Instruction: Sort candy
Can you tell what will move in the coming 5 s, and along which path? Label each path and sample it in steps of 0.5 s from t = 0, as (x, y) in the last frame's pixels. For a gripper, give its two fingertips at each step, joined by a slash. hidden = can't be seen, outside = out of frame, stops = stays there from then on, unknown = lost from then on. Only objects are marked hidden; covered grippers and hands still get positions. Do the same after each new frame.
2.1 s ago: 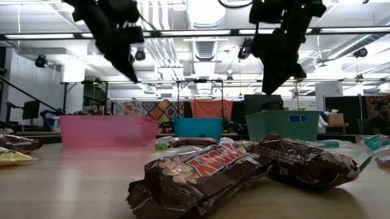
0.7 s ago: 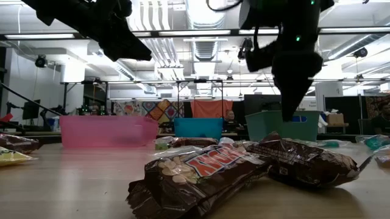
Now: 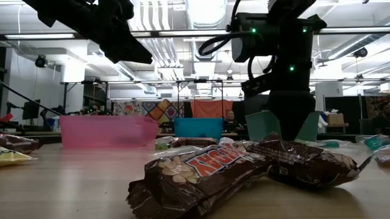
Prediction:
green candy in clear wrapper: hidden hidden (249, 88) (263, 98) (273, 108) (274, 112) hidden hidden hidden hidden hidden
robot's left gripper: (151, 61)/(151, 58) (151, 60)/(151, 57) (151, 63)/(151, 60) (155, 63)/(155, 58) (153, 61)/(153, 56) (153, 60)/(153, 55) (159, 59)/(159, 54) (180, 82)/(180, 79) (187, 107)/(187, 107) (190, 121)/(192, 125) (197, 135)/(200, 140)
robot's right gripper: (287, 146)/(287, 142) (285, 143)/(285, 143) (264, 95)/(264, 95) (274, 90)/(274, 90) (288, 105)/(288, 105) (279, 106)/(280, 105) (274, 92)/(276, 92) (271, 78)/(272, 78) (267, 70)/(267, 71) stops

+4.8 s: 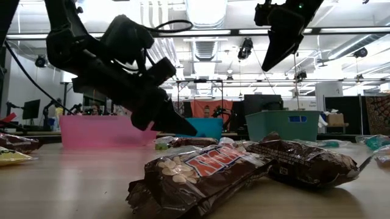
brown Snickers bar: (193, 142) (193, 142) (194, 142) (195, 108) (145, 85) (126, 100) (108, 116) hidden hidden hidden hidden
robot's left gripper: (192, 129)/(195, 134) (195, 143)/(197, 148) (196, 144)/(197, 146) (196, 104)/(196, 104) (146, 84)/(148, 84) (114, 109)/(117, 110) (112, 114)/(116, 116) (112, 114)/(120, 116) (127, 100)/(133, 101) (128, 93)/(133, 95) (127, 94)/(133, 95)
robot's right gripper: (264, 69)/(265, 70) (266, 74)/(267, 75) (266, 75)/(267, 76) (264, 74)/(265, 75) (263, 73)/(264, 74) (262, 72)/(263, 74) (262, 72)/(263, 73) (261, 72)/(263, 74) (277, 94)/(281, 96) (294, 120)/(302, 119) (306, 149)/(315, 144)

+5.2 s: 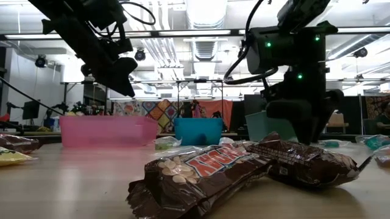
green candy in clear wrapper: (300, 145) (297, 135) (289, 124) (279, 112) (274, 105) hidden hidden hidden hidden hidden hidden
brown Snickers bar: (16, 144) (16, 144) (16, 144) (16, 144) (16, 144) (16, 144) (16, 144) (16, 144) (14, 144) (16, 137) (30, 120)
robot's left gripper: (127, 94)/(133, 95) (127, 94)/(133, 95) (128, 98)/(134, 98) (135, 97)/(138, 94) (137, 89)/(138, 84) (140, 85)/(141, 79) (91, 99)/(91, 90) (29, 117)/(34, 115) (22, 142)/(25, 146) (23, 148)/(24, 151) (56, 125)/(56, 125)
robot's right gripper: (307, 150)/(313, 146) (307, 138)/(307, 138) (273, 92)/(273, 92) (278, 92)/(278, 92) (285, 106)/(286, 106) (280, 104)/(287, 102) (272, 92)/(278, 92) (268, 90)/(273, 90) stops

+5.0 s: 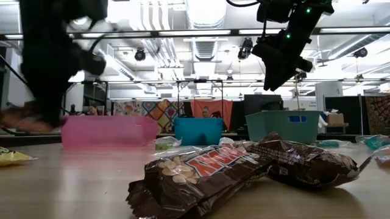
brown Snickers bar: (30, 120) (101, 52) (113, 72) hidden hidden hidden hidden hidden hidden hidden hidden
robot's left gripper: (56, 125)/(56, 125) (123, 52)/(123, 51) (125, 72)/(126, 72) (117, 106)/(118, 106) (118, 122)/(119, 123) (117, 126)/(119, 127) (116, 123)/(120, 125) (134, 85)/(137, 85) (134, 46)/(132, 41) (127, 45)/(125, 39) (126, 46)/(124, 40)
robot's right gripper: (266, 89)/(271, 90) (266, 89)/(271, 89) (261, 80)/(265, 81) (262, 80)/(265, 81) (262, 80)/(265, 81) (262, 80)/(265, 81) (261, 79)/(264, 80) (250, 66)/(253, 69) (240, 75)/(245, 78) (235, 101)/(242, 103) (219, 124)/(235, 125)

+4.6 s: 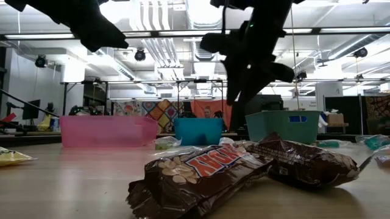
red candy in clear wrapper: (227, 144) (227, 144) (226, 144) (224, 139) (224, 106) (248, 89) (268, 100) hidden hidden hidden hidden
robot's left gripper: (127, 45)/(125, 39) (126, 46)/(124, 40) (127, 48)/(124, 42) (126, 49)/(124, 44) (126, 49)/(124, 43) (131, 53)/(130, 46) (145, 78)/(146, 72) (156, 91)/(159, 86) (167, 111)/(172, 108) (171, 122)/(177, 123) (168, 136)/(174, 140)
robot's right gripper: (231, 105)/(239, 107) (220, 128)/(236, 129) (223, 146)/(238, 145) (225, 142)/(228, 142) (216, 94)/(217, 94) (256, 87)/(257, 87) (275, 104)/(276, 104) (272, 110)/(275, 108) (267, 85)/(271, 85) (265, 76)/(269, 76) (265, 77)/(269, 77)

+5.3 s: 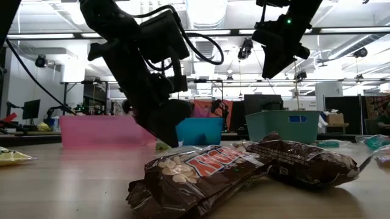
green candy in clear wrapper: (167, 144) (182, 126) (192, 91) (199, 45) (214, 34) (226, 32) (233, 43) (253, 87) (281, 110) (282, 111) hidden
robot's left gripper: (168, 144)/(174, 148) (174, 141)/(174, 141) (204, 52)/(204, 52) (199, 37)/(199, 37) (211, 23)/(211, 23) (227, 18)/(227, 18) (225, 23)/(225, 23) (208, 43)/(209, 39) (157, 90)/(157, 86) (135, 98)/(134, 94) (87, 108)/(86, 101)
robot's right gripper: (265, 77)/(269, 78) (263, 72)/(266, 73) (246, 46)/(247, 49) (234, 15)/(233, 22) (231, 8)/(229, 19) (233, 24)/(232, 30) (235, 33)/(235, 33) (263, 88)/(263, 88) (281, 104)/(281, 104) (278, 105)/(283, 104) (276, 105)/(284, 104)

